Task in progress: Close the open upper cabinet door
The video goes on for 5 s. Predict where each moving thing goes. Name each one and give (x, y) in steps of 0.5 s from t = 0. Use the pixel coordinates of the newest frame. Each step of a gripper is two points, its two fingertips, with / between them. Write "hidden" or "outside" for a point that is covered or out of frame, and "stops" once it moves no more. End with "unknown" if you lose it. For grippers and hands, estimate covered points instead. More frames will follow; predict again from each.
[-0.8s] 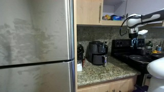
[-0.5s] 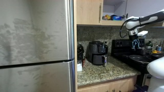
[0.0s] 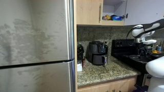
light wood cabinet door: (145, 12) (145, 12) (145, 12) (145, 12) (145, 12) (145, 12) (145, 12) (141, 12) (134, 11) (131, 11) (127, 12)
black robot gripper: (140, 56)/(146, 55) (144, 55)/(150, 57) (146, 48)/(150, 52) (154, 42)/(159, 47) outside outside outside outside (144, 11)/(148, 17) (138, 13)/(143, 18) (126, 11)/(132, 16)

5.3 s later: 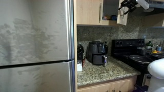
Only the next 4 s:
light wood cabinet door: (123, 12) (120, 12) (119, 12) (117, 12) (116, 12) stops
black robot gripper: (119, 9)/(125, 14) (114, 5)/(120, 9) (109, 7)/(115, 11) (102, 7)/(108, 11) (102, 4)/(107, 8) (101, 3)/(106, 8) (103, 3)/(109, 8) (112, 4)/(120, 8) (122, 5)/(131, 7)

